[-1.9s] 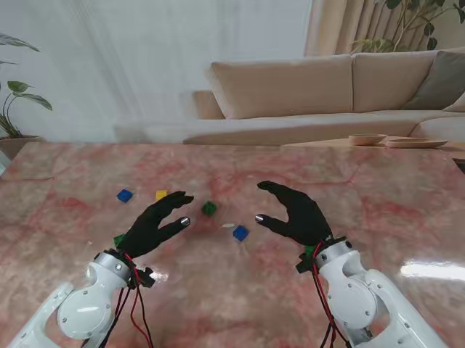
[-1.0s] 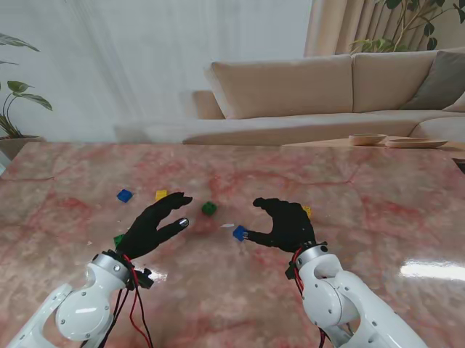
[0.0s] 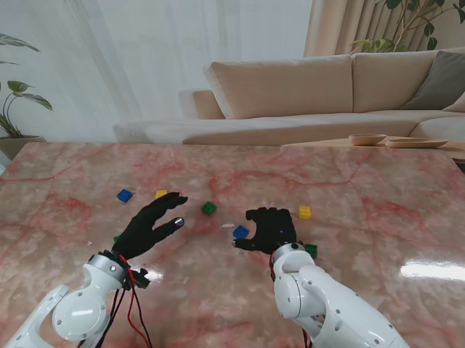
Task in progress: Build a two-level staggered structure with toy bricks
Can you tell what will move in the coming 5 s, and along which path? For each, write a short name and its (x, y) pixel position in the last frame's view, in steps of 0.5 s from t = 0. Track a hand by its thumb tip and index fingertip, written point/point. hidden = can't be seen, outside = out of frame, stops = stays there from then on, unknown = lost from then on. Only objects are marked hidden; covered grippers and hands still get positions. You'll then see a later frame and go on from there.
blue toy brick: (240, 233) (240, 233) (240, 233) (239, 233) (238, 236) (235, 243) (231, 251) (229, 254) stops
right robot hand: (233, 243)/(247, 216) (232, 245)/(246, 220) (232, 246)/(245, 223) (231, 245)/(241, 224) (233, 245)/(239, 227) (234, 251)/(236, 234) (230, 259)/(231, 242) (226, 262)/(228, 243) (227, 261)/(231, 231) (241, 244)/(249, 210) (258, 232)/(267, 193)

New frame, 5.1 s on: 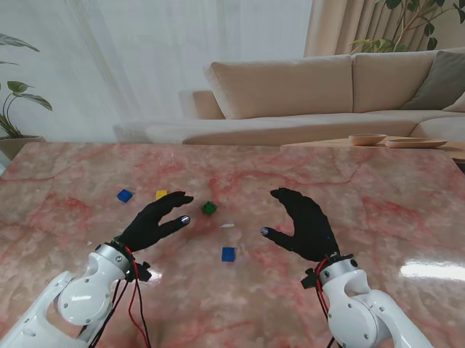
green toy brick: hidden hidden (310, 251) (310, 251) (311, 251) (309, 251) (300, 250) (290, 250) (275, 249) (253, 252) (246, 253)
left robot hand: (188, 219)/(193, 199) (187, 218)/(191, 198) (184, 218)/(188, 198) (181, 219)/(186, 199) stops
right robot hand: (262, 231)/(271, 192) (288, 242)/(302, 212) (307, 263)/(317, 232) (310, 263)/(314, 233) (311, 262)/(313, 237) (310, 261)/(311, 241) (301, 260)/(301, 241) (291, 259)/(291, 241) (278, 257)/(277, 240) (255, 260)/(254, 244) (248, 261)/(247, 245)

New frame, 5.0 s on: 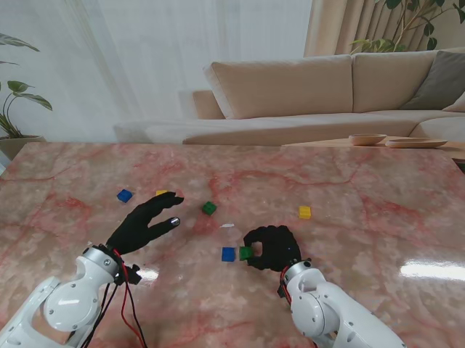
left robot hand: (178, 221)/(184, 199) (178, 222)/(183, 200) (178, 222)/(183, 200) (177, 222)/(182, 200) (176, 222)/(181, 201) (176, 222)/(181, 201) (175, 222)/(180, 201) (175, 222)/(180, 202) (178, 221)/(183, 200) (182, 218)/(187, 198) (186, 216)/(192, 196)
right robot hand: (248, 261)/(247, 245) (245, 262)/(245, 246) (244, 262)/(243, 245) (243, 260)/(243, 244) (243, 260)/(242, 244) (242, 260)/(241, 244) (240, 261)/(240, 245) (237, 262)/(239, 245) (241, 256)/(243, 236) (249, 246)/(250, 220) (257, 235)/(258, 204)

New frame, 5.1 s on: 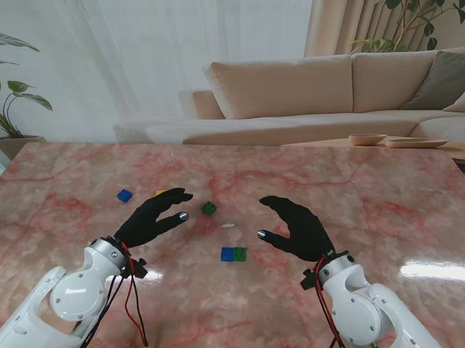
green toy brick: (209, 208) (209, 208) (209, 208) (209, 208) (209, 208) (209, 208) (209, 208) (209, 210) (207, 211) (209, 214) (207, 232)
left robot hand: (187, 215)/(193, 196) (196, 211)/(203, 191) (195, 208)/(209, 187) (194, 212)/(216, 192) (196, 216)/(219, 200) (199, 216)/(220, 201) (200, 215)/(217, 202) (202, 215)/(214, 204) (203, 216)/(211, 206) (206, 220)/(213, 208) (203, 238)/(210, 226)
right robot hand: (259, 233)/(259, 201) (264, 235)/(266, 205) (268, 237)/(269, 209) (270, 237)/(271, 210) (270, 238)/(270, 213) (269, 239)/(270, 214) stops

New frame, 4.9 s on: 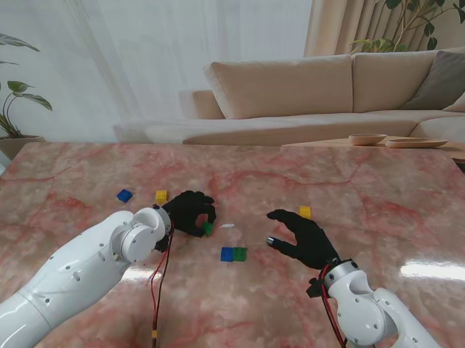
green toy brick: (207, 228) (206, 247) (209, 249) (212, 254) stops
left robot hand: (203, 234)/(211, 223) (203, 254)/(209, 241) (207, 257)/(213, 242) (212, 262)/(216, 246) (214, 262)/(217, 246) (216, 262)/(218, 246) (216, 261)/(220, 245) (216, 259)/(220, 244) (216, 260)/(220, 245) (214, 265)/(221, 245) (205, 258)/(218, 245)

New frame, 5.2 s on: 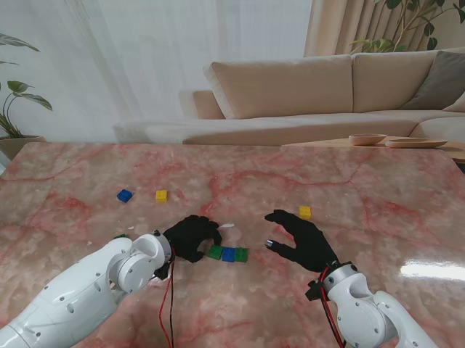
left robot hand: (201, 256)/(217, 244) (206, 254)/(217, 245) (207, 254)/(218, 242) (204, 253)/(217, 233) (187, 250)/(196, 218) (147, 252)/(149, 219) (123, 260)/(122, 229) (119, 261)/(119, 234) (119, 259)/(118, 236) stops

